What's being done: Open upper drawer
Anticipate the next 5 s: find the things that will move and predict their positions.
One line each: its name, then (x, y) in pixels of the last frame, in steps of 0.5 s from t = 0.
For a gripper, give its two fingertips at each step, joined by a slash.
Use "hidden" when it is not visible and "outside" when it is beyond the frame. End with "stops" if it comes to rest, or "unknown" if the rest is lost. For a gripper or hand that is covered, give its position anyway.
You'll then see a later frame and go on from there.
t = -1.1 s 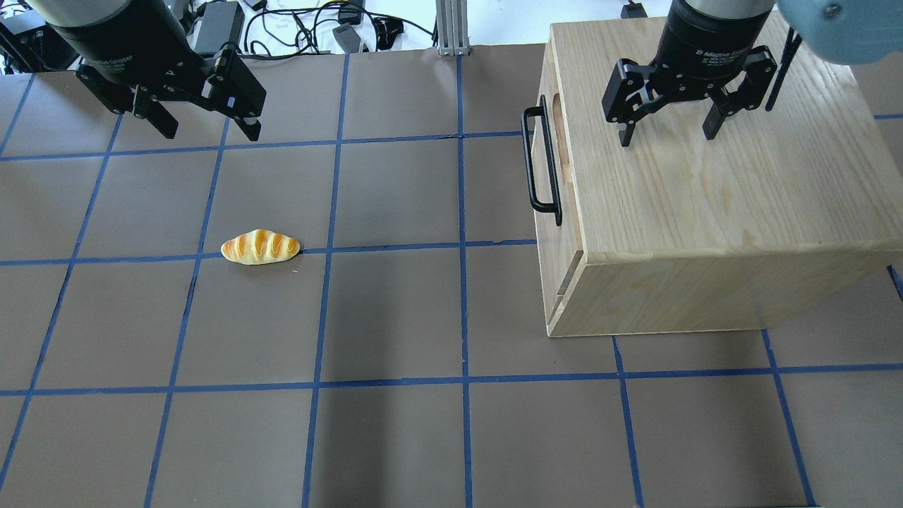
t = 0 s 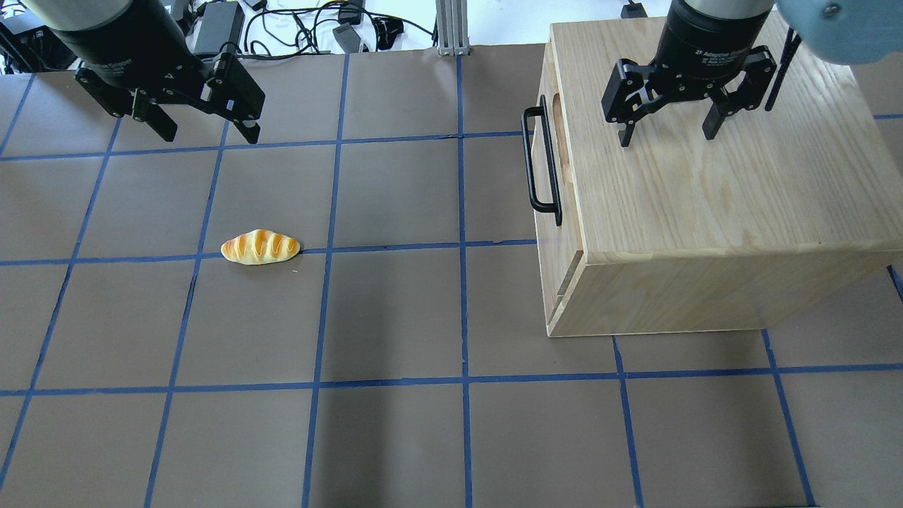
robot's left gripper: (176, 135)/(253, 138) (178, 137)/(254, 139) (179, 137)/(255, 139) (182, 137)/(257, 139) (246, 129)/(314, 115) (381, 132)/(440, 106) (449, 157)/(506, 131) (470, 169)/(527, 146) (476, 174)/(533, 150) (479, 176)/(536, 153) (483, 178)/(539, 155)

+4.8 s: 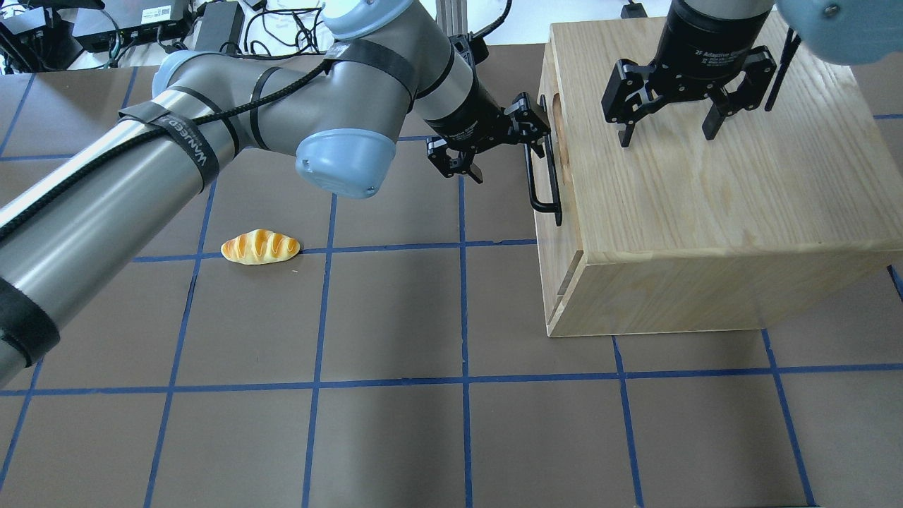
wooden drawer with black handle: (655, 167) (654, 167) (647, 167) (637, 167) (610, 168) (578, 169) (547, 171) (532, 172) (522, 172) stops
robot's left gripper: (482, 178)/(539, 155) (480, 178)/(536, 157) (468, 175)/(525, 159) (459, 174)/(517, 161) (438, 172)/(496, 162) (404, 167)/(461, 158) (364, 163)/(420, 155) (333, 162)/(389, 152) (275, 154)/(336, 146) (175, 135)/(252, 138) (167, 118)/(246, 123)

